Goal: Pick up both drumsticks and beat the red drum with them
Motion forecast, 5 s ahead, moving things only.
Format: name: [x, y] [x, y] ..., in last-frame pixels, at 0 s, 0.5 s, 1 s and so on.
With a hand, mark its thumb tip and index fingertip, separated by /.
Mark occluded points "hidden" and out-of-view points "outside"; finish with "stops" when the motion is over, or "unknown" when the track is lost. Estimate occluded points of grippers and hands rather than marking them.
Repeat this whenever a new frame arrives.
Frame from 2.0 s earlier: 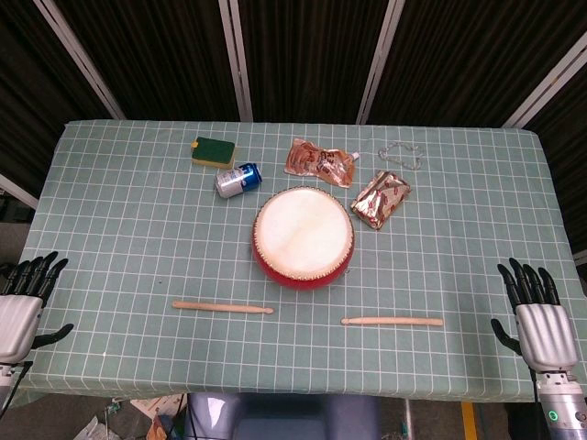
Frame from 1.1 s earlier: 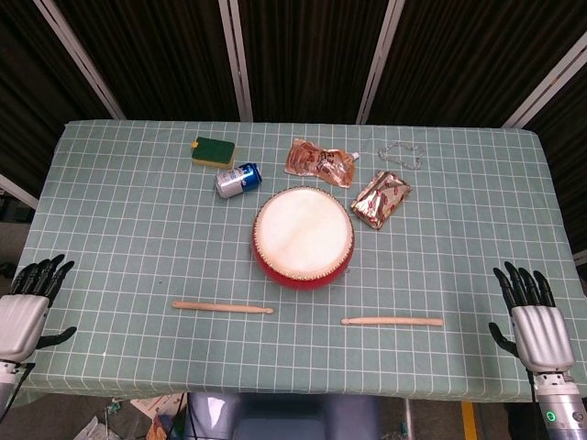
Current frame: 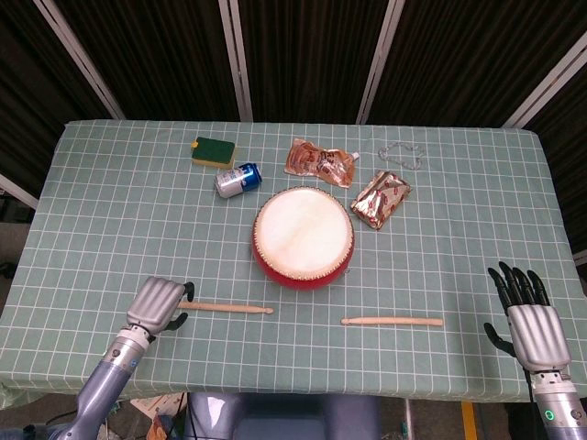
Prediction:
wooden drumstick: [223, 307] [223, 307] [223, 307] [223, 309] [233, 301] [231, 278] [211, 249] [200, 246] [194, 250] stops
left robot hand: [186, 314]/[190, 299] [195, 311]/[198, 299] [197, 310]/[200, 298] [198, 309]/[201, 299] [205, 299]/[208, 290] [198, 275]/[201, 267] [176, 251]/[178, 241] [166, 249]/[167, 238] [161, 252]/[163, 242] stops
right robot hand: [486, 324]/[489, 269] [485, 324]/[489, 269] [484, 324]/[489, 269] [483, 324]/[488, 269] [485, 324]/[489, 269] [481, 327]/[483, 278] [469, 334]/[467, 303] [440, 336]/[438, 315] [418, 328]/[417, 313] [409, 326]/[410, 316] [408, 326]/[408, 311]

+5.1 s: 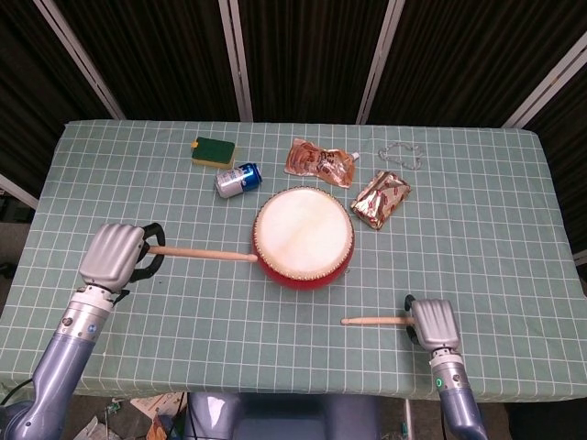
wooden drumstick: [193, 253] [191, 252] [189, 252] [185, 248] [184, 241] [187, 221] [192, 196] [191, 186] [184, 190] [191, 198] [222, 198]
wooden drumstick: [393, 321] [393, 321] [393, 321] [395, 303] [442, 265] [436, 238] [401, 230] [381, 222] [366, 232] [377, 238] [427, 207]
left robot hand: [160, 255]/[162, 245] [158, 254]/[160, 245] [157, 254]/[159, 245] [152, 250]/[154, 241] [151, 243]/[152, 234] [156, 224]/[157, 215] [161, 200]/[163, 191] [159, 191]/[161, 182] [153, 194]/[154, 185] [160, 201]/[162, 192] [189, 200]/[191, 191]
right robot hand: [408, 326]/[407, 310] [414, 326]/[414, 310] [418, 326]/[418, 315] [424, 312]/[424, 303] [467, 283]/[472, 273] [461, 257]/[466, 247] [425, 246]/[430, 237] [406, 238]/[411, 229] [394, 243]/[397, 234] [407, 246]/[408, 237] [454, 223]/[458, 214]

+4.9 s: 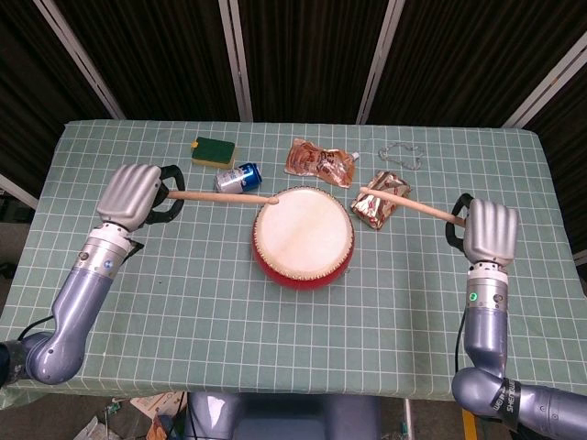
wooden drumstick: [213, 197] [259, 203] [242, 237] [269, 189] [239, 167] [225, 163] [220, 171] [240, 185] [266, 192] [253, 222] [246, 225]
wooden drumstick: [422, 207] [446, 206] [462, 214] [449, 207] [399, 212] [363, 221] [361, 258] [405, 224] [431, 222] [442, 233] [443, 240]
left robot hand: [180, 199]/[182, 190] [225, 203]/[227, 194] [212, 237]/[214, 229] [237, 191]/[238, 181] [205, 170]/[207, 161] [192, 167]/[194, 158] [188, 175]/[190, 166] [207, 186]/[209, 177] [234, 193]/[236, 184] [225, 221]/[228, 212] [215, 225]/[218, 216]
right robot hand: [449, 223]/[454, 214] [471, 225]/[476, 215] [485, 230]/[492, 221] [473, 223]/[479, 214] [427, 224]/[430, 214] [393, 227]/[394, 218] [391, 258]/[390, 249] [435, 235]/[437, 225] [458, 235]/[462, 225] [468, 245]/[473, 236] [469, 252]/[474, 243]

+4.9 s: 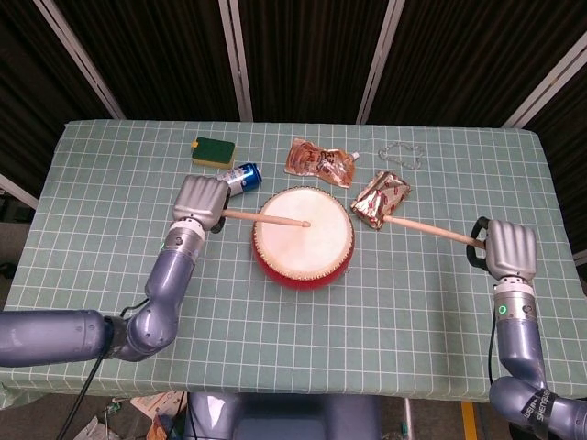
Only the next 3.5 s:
wooden drumstick: [254, 217] [213, 254] [199, 284] [206, 296] [212, 299] stops
wooden drumstick: [443, 233] [441, 271] [440, 304] [439, 310] [438, 310] [436, 304] [433, 297] [431, 290]
left robot hand: [223, 217]/[226, 208] [183, 255]/[186, 246] [168, 286]/[171, 276] [175, 297]/[177, 288] [183, 308]/[188, 280] [151, 322]/[153, 279] [110, 335]/[105, 281] [69, 348]/[57, 283]
right robot hand: [470, 246]/[474, 236] [468, 279]/[471, 270] [468, 310]/[469, 300] [468, 315]/[469, 306] [469, 315]/[469, 305] [483, 321]/[489, 299] [501, 329]/[515, 290] [519, 336]/[541, 282]

